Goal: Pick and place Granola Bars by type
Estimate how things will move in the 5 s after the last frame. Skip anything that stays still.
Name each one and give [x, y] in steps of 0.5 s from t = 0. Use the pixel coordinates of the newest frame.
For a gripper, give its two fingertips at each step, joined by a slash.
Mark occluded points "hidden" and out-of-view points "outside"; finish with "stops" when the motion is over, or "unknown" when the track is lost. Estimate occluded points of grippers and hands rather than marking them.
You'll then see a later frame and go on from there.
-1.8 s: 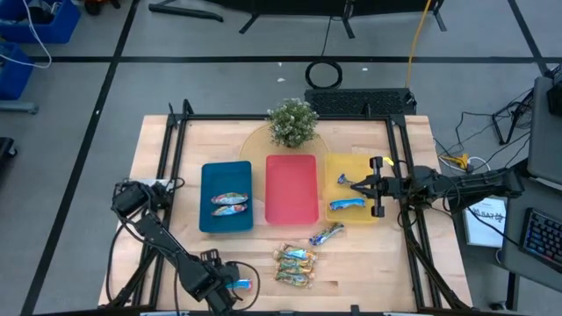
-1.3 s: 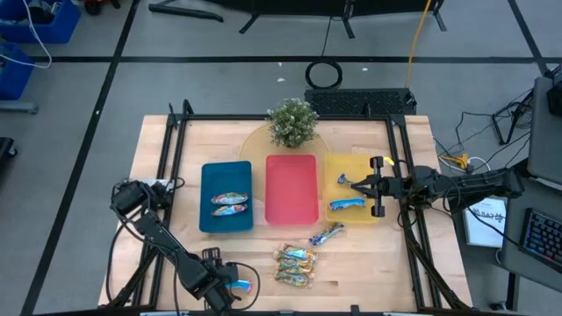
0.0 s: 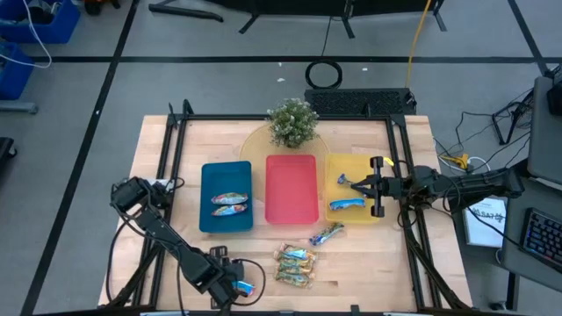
blue and pink granola bar: [238, 284] [240, 278] [234, 251] [230, 225] [236, 192] [232, 182] [232, 186] stops
robot's left gripper: [228, 273]/[228, 287] [230, 276]/[230, 281] [233, 241]/[233, 247] [243, 224]/[242, 227] [245, 188]/[244, 191] [233, 182]/[233, 184] [226, 189]/[226, 191] [226, 186]/[226, 192] [250, 196]/[248, 203] [227, 193]/[227, 193] [229, 181]/[229, 181]
robot's right gripper: [351, 187]/[351, 186] [351, 187]/[351, 186] [351, 186]/[351, 186] [351, 186]/[351, 186] [349, 188]/[349, 188] [348, 189]/[348, 189] [347, 191]/[347, 191] [347, 191]/[347, 190] [347, 191]/[347, 190] [347, 190]/[347, 190] [348, 166]/[348, 166]

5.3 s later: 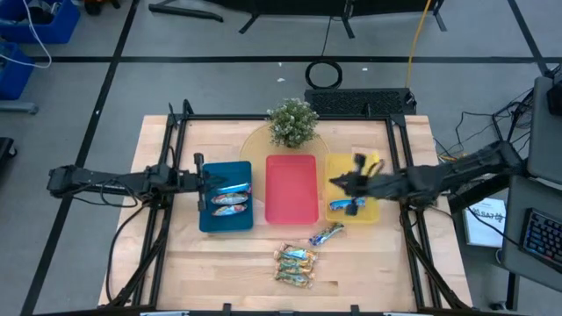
dark blue patterned granola bar: [327, 233] [327, 233] hidden hidden hidden hidden [333, 219] [357, 192] [353, 189] [350, 195] [350, 195]
robot's right gripper: [329, 180]/[329, 180] [315, 241]/[312, 234] [320, 247]/[314, 235] [323, 242]/[318, 231] [321, 245]/[318, 239] [314, 248]/[313, 245] [328, 230]/[327, 227] [354, 187]/[354, 185] [349, 190]/[350, 188] [344, 192]/[346, 182] [349, 169]/[351, 165]

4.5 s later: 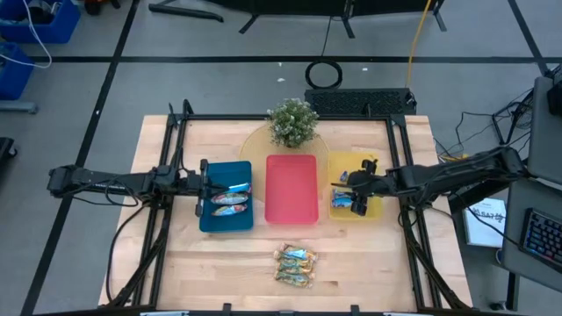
robot's left gripper: [230, 189]/[230, 190] [230, 189]/[230, 189] [230, 189]/[230, 190] [230, 185]/[230, 185] [230, 183]/[230, 184] [245, 219]/[244, 222] [285, 239]/[283, 256] [303, 246]/[300, 264] [295, 244]/[293, 258] stops
robot's right gripper: [344, 192]/[346, 182] [349, 169]/[351, 165] [344, 179]/[344, 178] [347, 177]/[347, 177] [343, 180]/[343, 180] stops

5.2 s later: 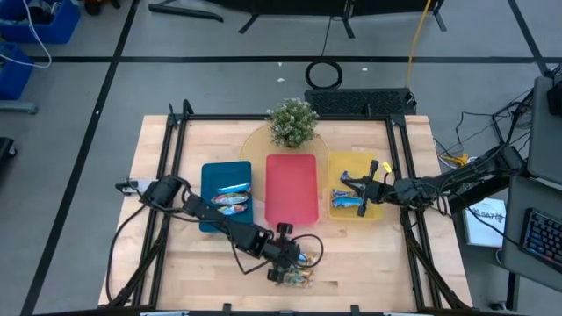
orange and blue granola bar: [299, 256] [306, 258] [300, 231] [295, 204] [287, 201] stops
robot's left gripper: [293, 254]/[292, 258] [300, 254]/[300, 257] [296, 213]/[295, 216] [287, 200]/[287, 202] [290, 193]/[289, 206] [234, 183]/[235, 189] [232, 191]/[232, 192] [228, 197]/[228, 197] [229, 191]/[229, 192] stops
robot's right gripper: [341, 180]/[341, 180] [341, 180]/[341, 180] [341, 180]/[341, 180] [341, 180]/[341, 180] [341, 181]/[341, 181] [340, 187]/[340, 187] [340, 187]/[340, 187] [340, 192]/[340, 192] [338, 191]/[338, 191] [307, 224]/[307, 224] [293, 262]/[293, 260]

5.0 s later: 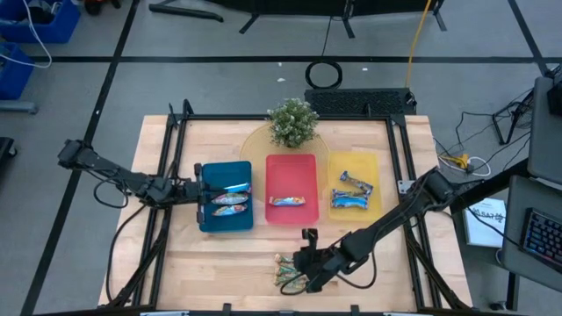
green and gold granola bar: [293, 263] [293, 263] [293, 261] [295, 256] [299, 252] [299, 251] [298, 252] [295, 255] [291, 236] [289, 200] [291, 192]
green and gold granola bar: [293, 273] [293, 272] [295, 269] [298, 264] [301, 260] [301, 259] [301, 259] [302, 263] stops
robot's right gripper: [293, 262]/[293, 260] [294, 274]/[293, 261] [296, 270]/[295, 257] [300, 264]/[299, 252] [297, 264]/[295, 251] [301, 256]/[299, 245] [303, 258]/[302, 246] [300, 258]/[300, 258] [296, 246]/[296, 245] [294, 191]/[294, 191] [294, 188]/[294, 186]

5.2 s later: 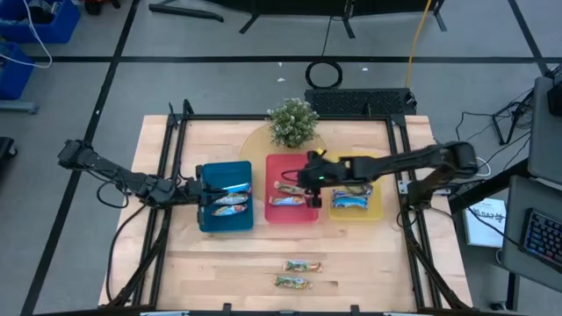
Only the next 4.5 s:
green and gold granola bar: [292, 282] [292, 282] [292, 282] [292, 282] [292, 282] [292, 282] [292, 281] [291, 278] [287, 285] [281, 244]
robot's left gripper: [228, 192]/[229, 194] [228, 192]/[229, 195] [228, 191]/[229, 194] [239, 206]/[239, 208] [284, 274]/[284, 277] [299, 285]/[299, 301] [287, 281]/[289, 299] [284, 274]/[285, 290] [284, 286]/[284, 288] [278, 260]/[278, 263]
robot's right gripper: [296, 184]/[296, 177] [334, 188]/[334, 188] [351, 185]/[351, 185] [347, 188]/[347, 188] [347, 189]/[347, 189] [348, 195]/[348, 195] stops

